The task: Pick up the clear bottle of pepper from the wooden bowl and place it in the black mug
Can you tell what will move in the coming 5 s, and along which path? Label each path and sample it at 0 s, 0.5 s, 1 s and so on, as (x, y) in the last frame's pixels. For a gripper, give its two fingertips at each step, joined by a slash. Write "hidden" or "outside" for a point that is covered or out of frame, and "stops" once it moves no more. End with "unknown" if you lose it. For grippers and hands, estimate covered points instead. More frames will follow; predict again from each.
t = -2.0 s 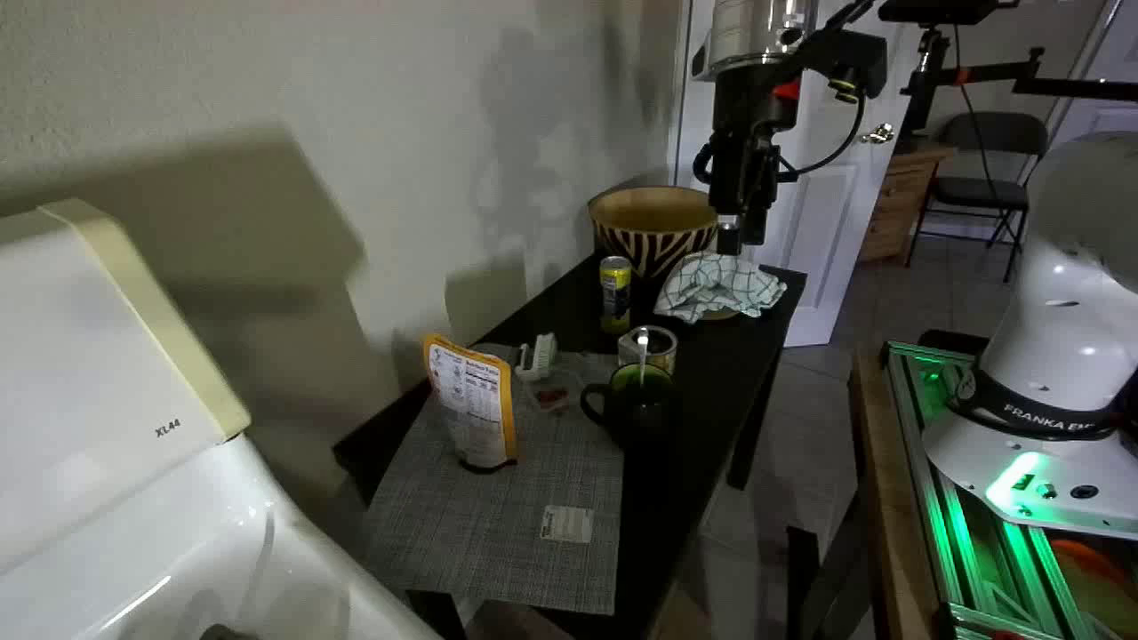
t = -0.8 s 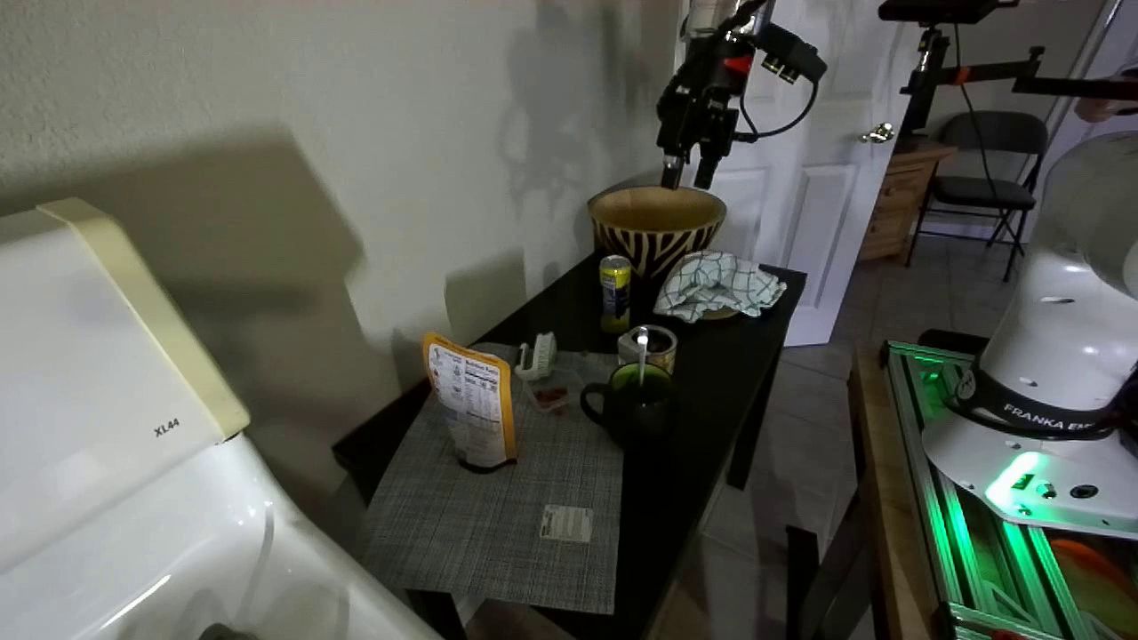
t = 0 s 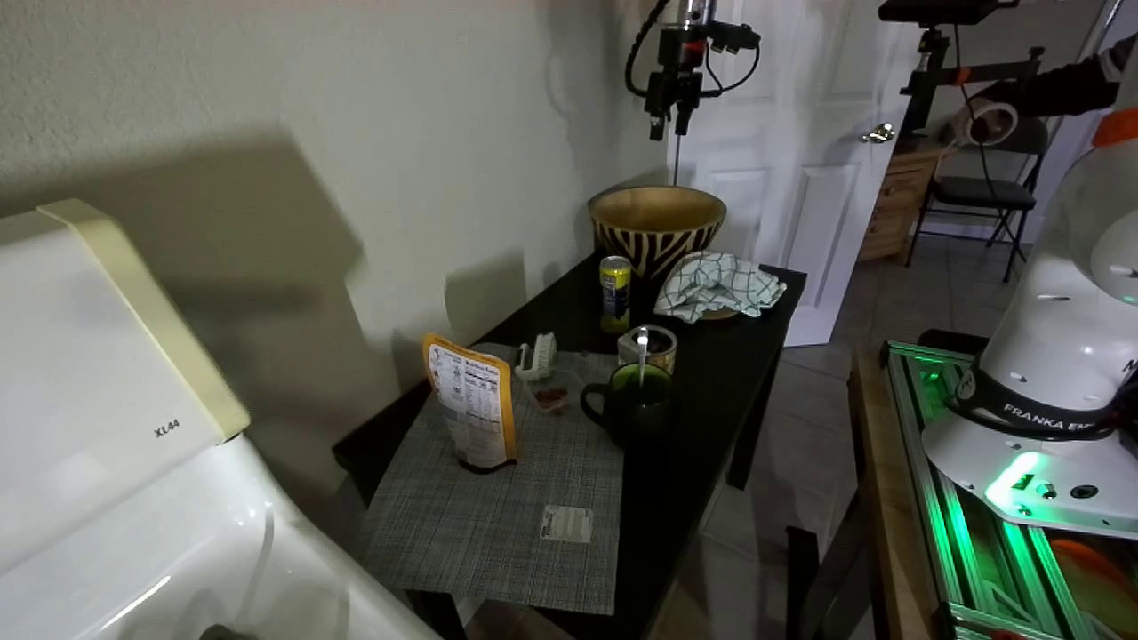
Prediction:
gripper: (681, 135)/(659, 141) (667, 136)/(645, 149) (675, 134)/(667, 151) (687, 181)/(686, 197) (683, 199)/(685, 217) (673, 202)/(676, 221) (673, 225)/(679, 245) (663, 232)/(669, 254) (662, 239)/(667, 257) (658, 245)/(662, 256) (656, 214)/(663, 224)

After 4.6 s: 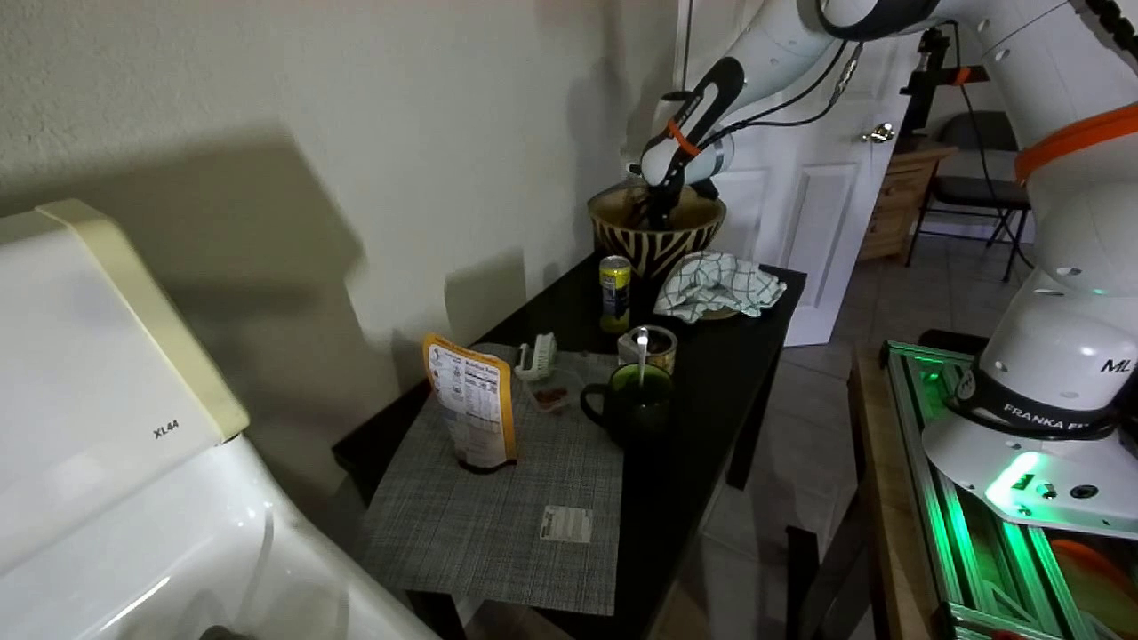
clear pepper bottle: hidden hidden (677, 180) (675, 182) (671, 186) (665, 192) (642, 196) (642, 204) (643, 224) (635, 262) (639, 296)
gripper: (654, 241)/(658, 251) (663, 207)/(670, 217) (691, 168)/(702, 178) (676, 144)/(693, 153) (681, 159)/(701, 168) (660, 163)/(683, 170) (626, 161)/(653, 162) (620, 161)/(649, 161) (621, 167)/(652, 165) (646, 190)/(680, 191) (628, 262)/(661, 263)

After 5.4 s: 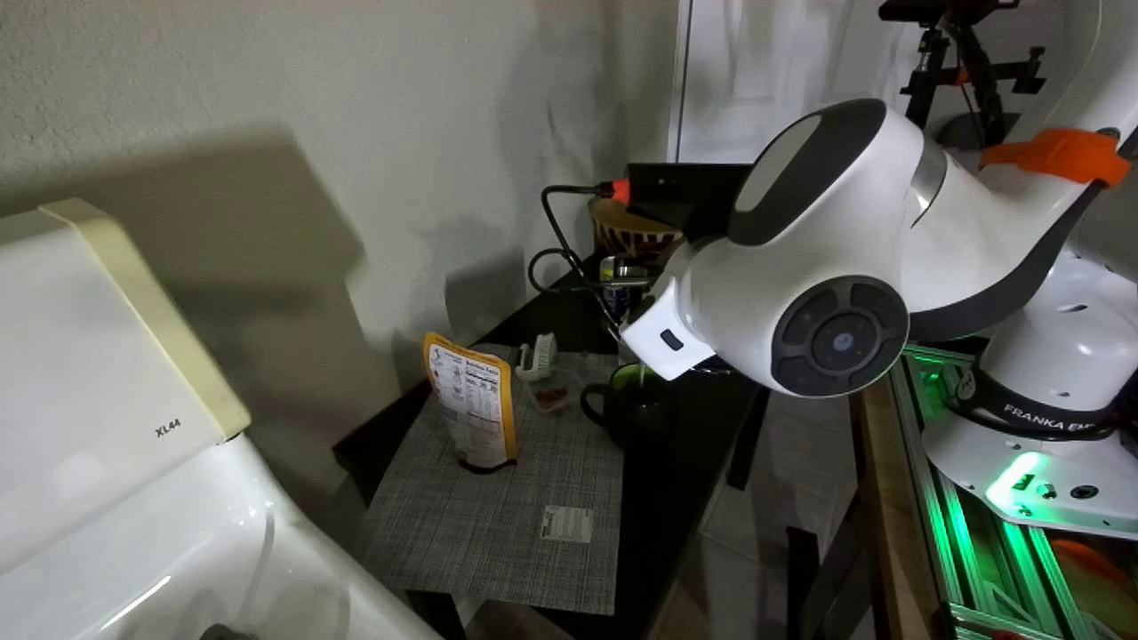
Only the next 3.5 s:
gripper: (633, 258)/(667, 258) (647, 278)/(680, 277) (626, 305)/(658, 305) (619, 324)/(650, 323) (619, 338)/(651, 337) (626, 355)/(657, 353) (618, 365)/(662, 362) (602, 361)/(666, 358)

